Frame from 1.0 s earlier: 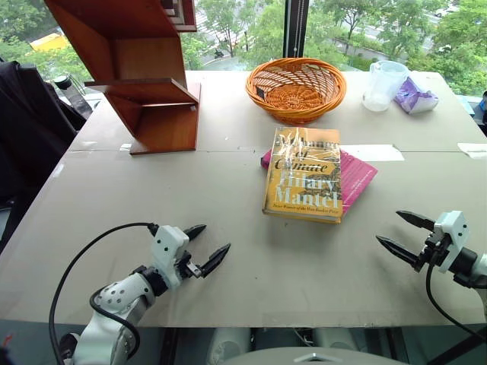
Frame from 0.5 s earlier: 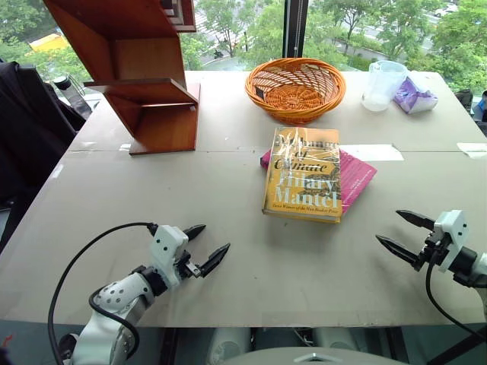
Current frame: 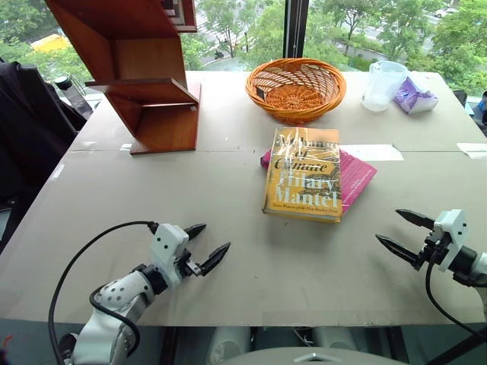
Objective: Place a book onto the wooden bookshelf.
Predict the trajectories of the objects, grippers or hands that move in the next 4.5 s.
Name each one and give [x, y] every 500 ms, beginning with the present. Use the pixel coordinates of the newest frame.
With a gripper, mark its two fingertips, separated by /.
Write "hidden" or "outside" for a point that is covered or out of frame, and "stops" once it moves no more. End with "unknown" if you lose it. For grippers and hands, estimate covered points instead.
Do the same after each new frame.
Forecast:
yellow Hilary Mantel book: [305, 173] [305, 173] [306, 173] [309, 161] [307, 107] [250, 26] [175, 46] [141, 52] [138, 58] [142, 58]
left gripper: [206, 224]/[231, 243] [256, 178]/[263, 178] [282, 194]/[287, 176] [287, 188]/[291, 176] [274, 165]/[276, 156] [189, 32]/[189, 14] [130, 53]/[126, 36] [104, 60]/[99, 41] [95, 67]/[91, 44] [75, 71]/[74, 49]
right gripper: [395, 210]/[375, 234] [390, 190]/[371, 221] [385, 194]/[368, 228] [394, 192]/[375, 227] [400, 178]/[383, 211] [386, 144]/[374, 179] [376, 132]/[364, 169] [377, 120]/[365, 158] [380, 106]/[368, 145] [380, 109]/[368, 146]

